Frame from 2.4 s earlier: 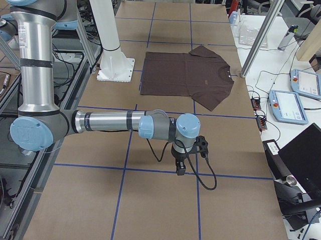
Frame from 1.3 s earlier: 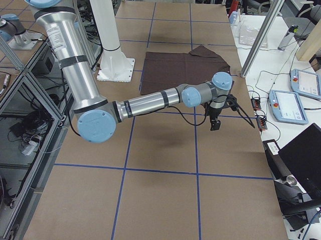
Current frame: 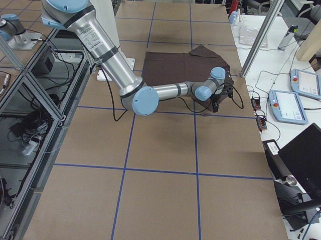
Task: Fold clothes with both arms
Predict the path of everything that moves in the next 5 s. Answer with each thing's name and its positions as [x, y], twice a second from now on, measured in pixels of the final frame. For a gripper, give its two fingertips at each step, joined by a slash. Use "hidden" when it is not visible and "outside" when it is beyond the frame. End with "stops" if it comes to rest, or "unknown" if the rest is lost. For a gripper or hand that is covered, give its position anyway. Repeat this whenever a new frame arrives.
robot's left gripper: outside outside outside outside outside outside outside/[198, 0] [201, 14]/[200, 18] [202, 32]/[202, 37] [201, 42]/[201, 46] [200, 43]/[201, 48]
robot's right gripper: [212, 102]/[214, 112] [210, 104]/[212, 114] [210, 107]/[211, 111] [213, 101]/[213, 101] [212, 79]/[212, 79] [209, 75]/[209, 76] [207, 71]/[210, 79] [203, 77]/[204, 88] [198, 81]/[199, 92] [195, 85]/[197, 95] [195, 85]/[197, 95]

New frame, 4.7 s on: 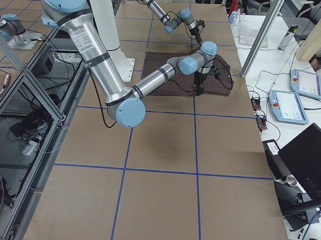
robot's left gripper: [200, 42]/[201, 47] [201, 44]/[201, 48] [201, 46]/[202, 48] [202, 47]/[202, 47] [207, 49]/[207, 49] [210, 58]/[210, 58] [208, 56]/[209, 60] [198, 48]/[199, 52] [191, 38]/[191, 42] [189, 35]/[189, 38] [189, 34]/[189, 37]
robot's right gripper: [195, 85]/[197, 95] [195, 85]/[197, 95] [195, 85]/[197, 95] [195, 84]/[197, 95] [195, 85]/[197, 95] [195, 85]/[197, 95] [195, 84]/[197, 95] [190, 88]/[191, 99] [172, 91]/[172, 101] [157, 87]/[156, 97] [149, 86]/[147, 95]

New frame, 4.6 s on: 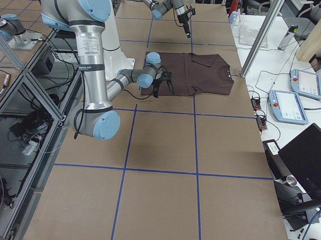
robot's left gripper: [189, 35]/[189, 38] [189, 34]/[189, 37] [189, 34]/[189, 37] [189, 34]/[189, 37] [189, 34]/[189, 37] [188, 35]/[188, 38] [170, 40]/[172, 42] [152, 47]/[156, 51] [145, 51]/[149, 56] stops
robot's right gripper: [155, 87]/[153, 96] [148, 86]/[146, 95] [146, 88]/[144, 97] [145, 90]/[143, 98] [144, 94]/[144, 95] [144, 91]/[144, 91] [144, 86]/[144, 86] [146, 84]/[146, 84] [147, 82]/[147, 82] stops

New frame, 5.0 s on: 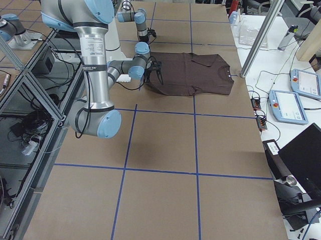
dark brown T-shirt: [188, 74] [187, 73] [187, 73] [187, 72] [180, 72] [177, 72] [175, 73] [177, 73] [181, 72] [185, 72] [187, 72]
robot's left gripper: [146, 52]/[148, 55] [146, 53]/[148, 55] [147, 53]/[147, 53] [146, 50]/[146, 50] [136, 47]/[136, 47] [127, 42]/[127, 42] [139, 40]/[139, 40] [161, 38]/[161, 38] [177, 39]/[177, 39] [192, 43]/[192, 43] [198, 46]/[198, 46]
robot's right gripper: [148, 82]/[148, 82] [148, 82]/[148, 82] [148, 82]/[148, 82] [145, 80]/[145, 80] [133, 72]/[133, 73] [130, 71]/[130, 71] [146, 73]/[146, 73] [168, 78]/[167, 78] [185, 80]/[185, 80] [197, 82]/[197, 82] [204, 83]/[204, 84]

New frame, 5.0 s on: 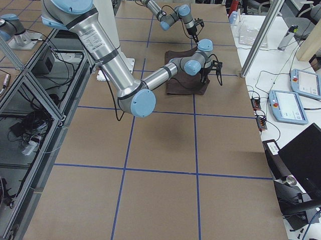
dark brown T-shirt: [187, 72] [187, 73] [187, 73] [187, 74] [187, 74] [187, 74] [187, 74] [178, 77] [168, 82] [158, 86] [156, 87]
robot's left gripper: [198, 46]/[198, 46] [199, 46]/[199, 46] [199, 46]/[200, 47] [198, 43]/[200, 48] [196, 42]/[198, 47] [196, 42]/[198, 46] [196, 42]/[198, 46] [196, 42]/[198, 46] [195, 42]/[198, 46] [183, 46]/[187, 48] [158, 57]/[163, 60]
robot's right gripper: [204, 83]/[204, 84] [206, 86]/[206, 86] [207, 87]/[206, 87] [201, 82]/[199, 90] [178, 85]/[175, 95] [171, 88]/[169, 97] [170, 93]/[170, 94] [160, 91]/[160, 92] [129, 93]/[129, 93] [131, 84]/[130, 91] [150, 76]/[149, 87]

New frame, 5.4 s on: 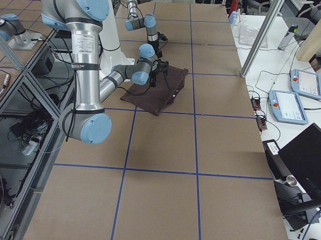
dark brown T-shirt: [156, 87] [156, 87] [156, 87] [157, 86] [164, 81] [171, 77] [178, 76] [181, 76] stops
robot's left gripper: [154, 58]/[159, 61] [153, 59]/[157, 62] [153, 60]/[156, 63] [154, 62]/[155, 62] [157, 58]/[157, 58] [176, 52]/[176, 52] [199, 57]/[199, 57] [206, 62]/[206, 62] [208, 58]/[210, 60] [203, 48]/[206, 53] [194, 36]/[197, 41]
robot's right gripper: [156, 74]/[155, 86] [157, 74]/[156, 85] [158, 74]/[156, 85] [158, 73]/[156, 85] [158, 73]/[156, 85] [158, 73]/[157, 85] [159, 73]/[158, 85] [159, 73]/[158, 85] [161, 72]/[159, 84] [164, 74]/[163, 85] [163, 73]/[163, 81]

